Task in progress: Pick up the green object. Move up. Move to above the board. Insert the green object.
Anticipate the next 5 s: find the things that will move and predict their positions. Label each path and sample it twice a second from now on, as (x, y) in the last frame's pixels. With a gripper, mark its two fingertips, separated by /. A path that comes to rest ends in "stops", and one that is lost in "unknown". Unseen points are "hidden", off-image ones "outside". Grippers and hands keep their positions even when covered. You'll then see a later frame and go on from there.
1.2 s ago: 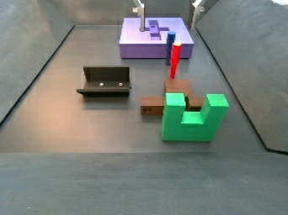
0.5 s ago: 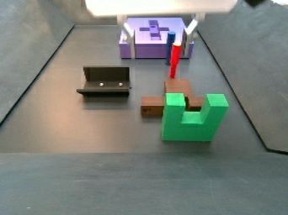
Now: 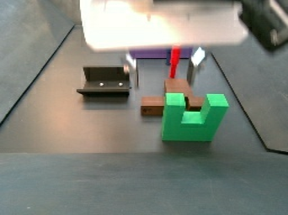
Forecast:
green U-shaped block: (192, 118) (192, 118) (192, 118) (192, 118) (192, 118) (191, 118) (189, 117) (189, 116) (189, 114) (198, 82) (212, 35)
gripper: (137, 86)/(186, 84) (142, 100)/(190, 97) (143, 106)/(189, 104) (143, 109)/(189, 109) (143, 108)/(188, 109) (144, 112)/(189, 113) (156, 113)/(177, 113) (156, 111)/(176, 110) (157, 109)/(177, 109) (159, 89)/(181, 89) (166, 13)/(197, 13)

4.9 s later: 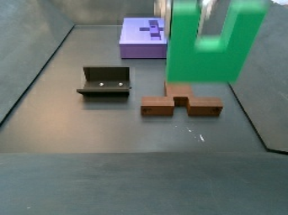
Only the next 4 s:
green U-shaped block: (212, 44) (216, 1) hidden hidden hidden hidden (156, 2) (156, 10) (156, 15)
gripper: (164, 38)/(192, 38) outside outside outside outside outside outside (138, 1)/(150, 2) (140, 10)/(151, 11)

